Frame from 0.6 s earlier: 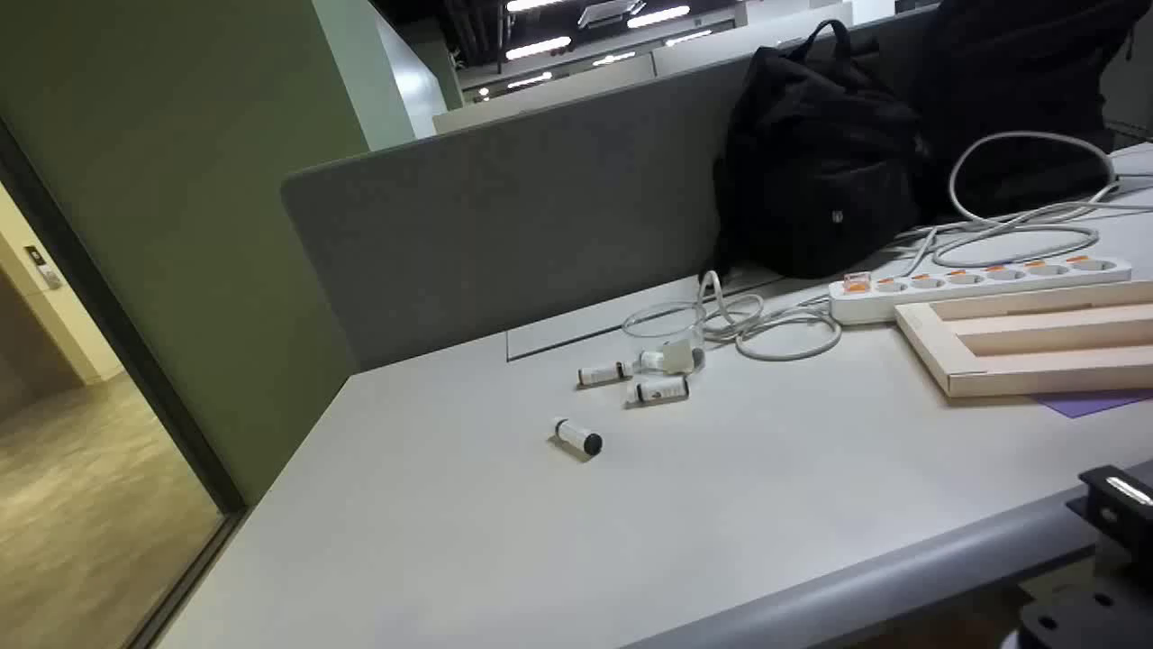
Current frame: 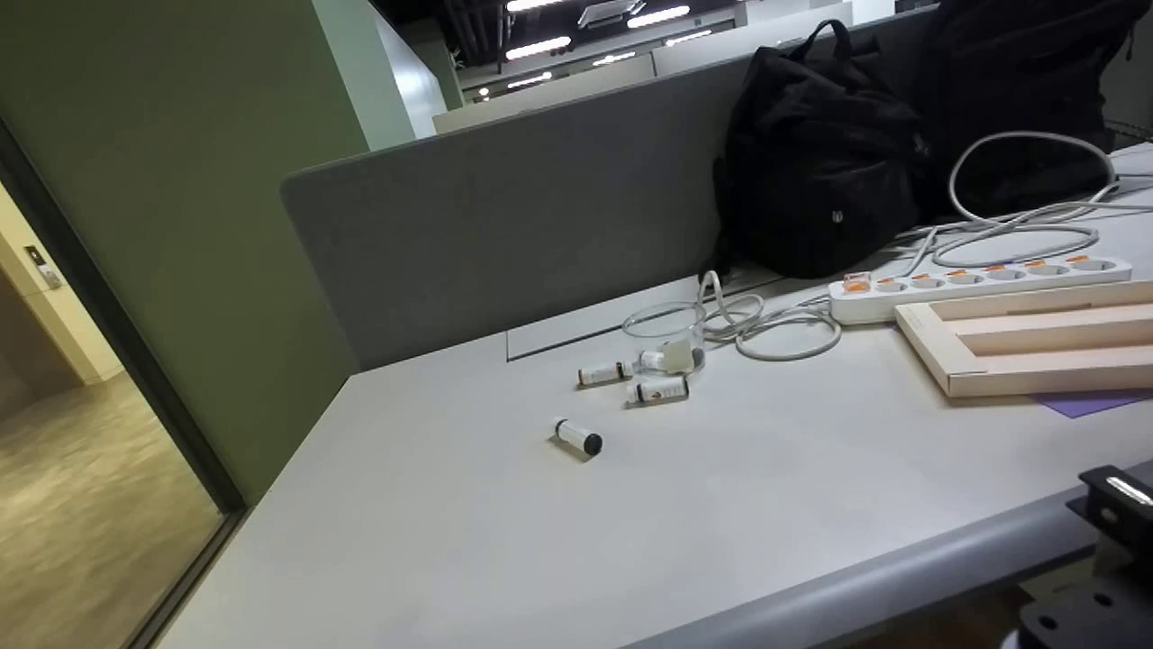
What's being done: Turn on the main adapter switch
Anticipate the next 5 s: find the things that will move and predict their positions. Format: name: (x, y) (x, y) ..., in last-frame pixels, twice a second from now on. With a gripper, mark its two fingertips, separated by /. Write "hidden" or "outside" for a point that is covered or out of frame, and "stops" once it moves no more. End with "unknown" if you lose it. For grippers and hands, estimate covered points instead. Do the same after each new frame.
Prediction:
black robot gripper: (948, 119)/(1052, 106) (945, 134)/(1041, 123) (939, 153)/(1023, 143) (927, 184)/(967, 180) (934, 195)/(949, 193) (922, 208)/(933, 206) (886, 231)/(896, 229) (859, 246)/(870, 244) (858, 263)/(868, 261) (864, 276)/(873, 274) (860, 283)/(869, 281)

